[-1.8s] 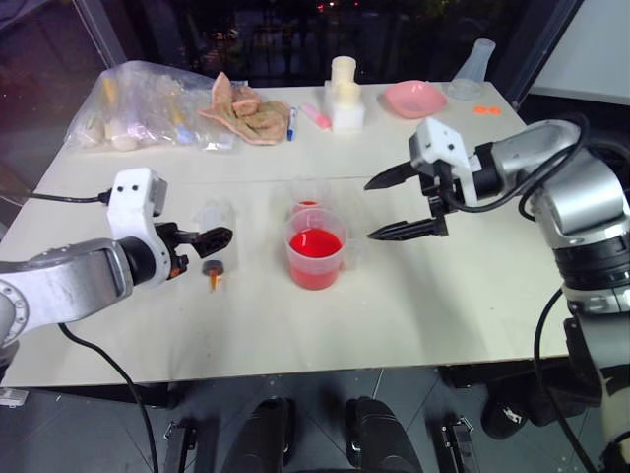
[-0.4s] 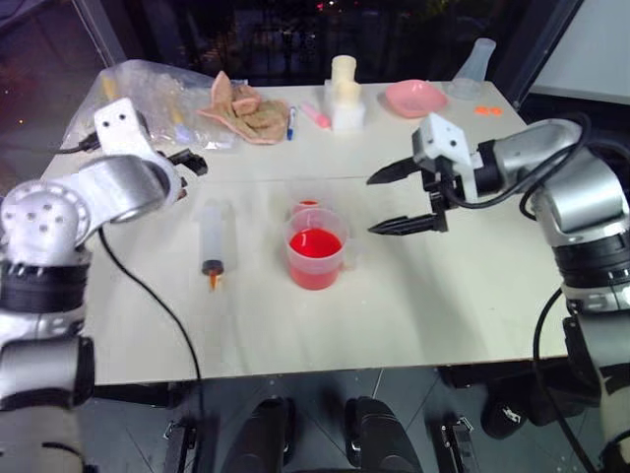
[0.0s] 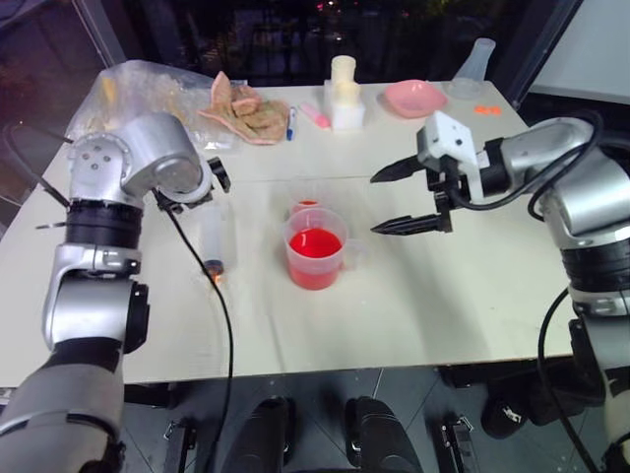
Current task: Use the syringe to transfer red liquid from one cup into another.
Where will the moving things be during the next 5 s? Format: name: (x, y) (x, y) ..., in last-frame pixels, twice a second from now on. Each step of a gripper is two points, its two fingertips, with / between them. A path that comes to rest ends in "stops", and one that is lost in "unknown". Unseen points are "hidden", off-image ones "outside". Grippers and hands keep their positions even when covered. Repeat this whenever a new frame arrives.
clear syringe with orange tip: (213, 237) (213, 237) (213, 237) (210, 237) (208, 208) (282, 51) (325, 124) (336, 170) (330, 182) (331, 184) (326, 190)
left gripper: (227, 191)/(177, 211) (226, 210)/(178, 229) (226, 228)/(180, 239) (222, 233)/(192, 238) (219, 202)/(195, 205) (305, 37)/(282, 30) (347, 125)/(320, 109) (358, 177)/(332, 157) (352, 189)/(327, 169) (353, 190)/(328, 171) (348, 196)/(323, 177)
right gripper: (370, 230)/(370, 181) (372, 229)/(374, 179) (372, 228)/(376, 178) (373, 227)/(378, 178) (374, 225)/(380, 176) (379, 173)/(401, 131) (397, 133)/(418, 104) (383, 128)/(399, 105) (353, 147)/(363, 124) (332, 158)/(345, 136) (314, 163)/(328, 143)

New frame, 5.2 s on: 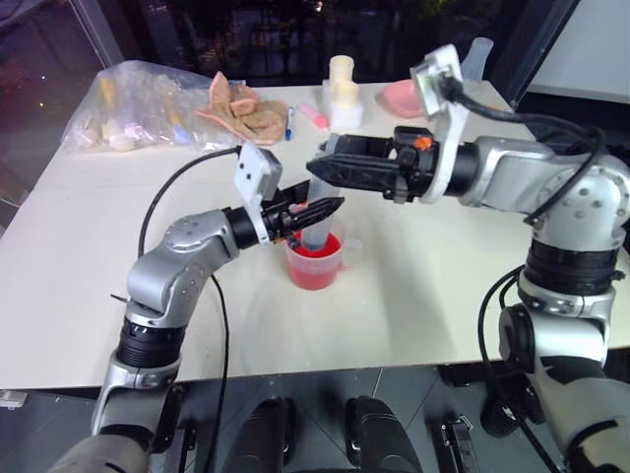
clear syringe with orange tip: (323, 194) (321, 199) (319, 203) (318, 203) (317, 197) (298, 144) (275, 85) (294, 116) (302, 133) (305, 144) (305, 144)
left gripper: (345, 199)/(319, 180) (342, 207)/(316, 189) (339, 215)/(313, 196) (337, 217)/(312, 198) (336, 212)/(310, 194) (317, 152)/(289, 141) (296, 85)/(266, 82) (316, 122)/(287, 114) (323, 141)/(295, 129) (325, 152)/(298, 140) (325, 152)/(298, 140)
right gripper: (306, 166)/(320, 147) (306, 165)/(318, 155) (307, 169)/(319, 161) (307, 169)/(318, 160) (303, 168)/(315, 155) (325, 153)/(334, 140) (345, 138)/(353, 125) (344, 134)/(353, 122) (308, 120)/(322, 108) (281, 110)/(296, 98) (281, 109)/(296, 96)

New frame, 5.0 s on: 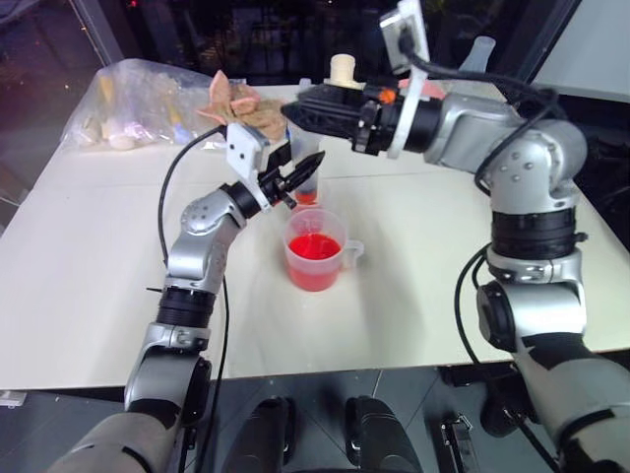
clear syringe with orange tip: (305, 144) (306, 144) (304, 141) (300, 142) (298, 148) (296, 153) (290, 150) (290, 135) (276, 54) (215, 150) (214, 223)
left gripper: (325, 152)/(298, 140) (326, 152)/(299, 140) (325, 148)/(297, 137) (321, 149)/(293, 138) (317, 151)/(290, 140) (316, 151)/(288, 140) (310, 150)/(282, 140) (310, 133)/(279, 126) (294, 44)/(263, 39) (225, 132)/(199, 140) (226, 213)/(200, 218)
right gripper: (281, 109)/(296, 96) (294, 96)/(310, 85) (287, 102)/(303, 91) (281, 99)/(293, 93) (277, 108)/(290, 102) (276, 117)/(288, 110) (260, 124)/(275, 112) (332, 125)/(344, 114) (342, 135)/(353, 123) (348, 230)/(349, 200) (346, 230)/(348, 200)

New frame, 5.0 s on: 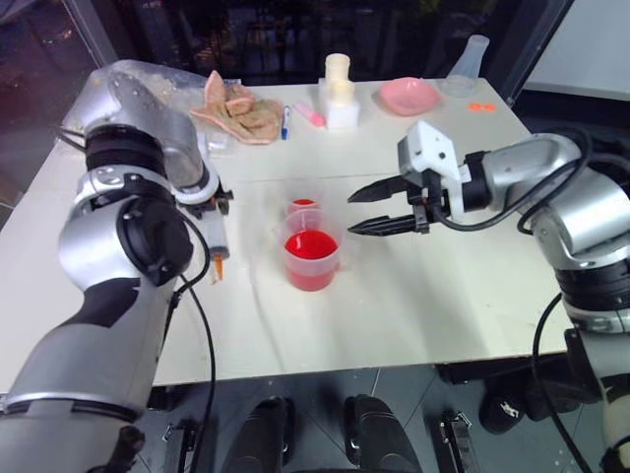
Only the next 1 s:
clear syringe with orange tip: (214, 223) (211, 259) (206, 255)
left gripper: (226, 213)/(200, 218) (236, 249)/(187, 250) (242, 204)/(194, 213)

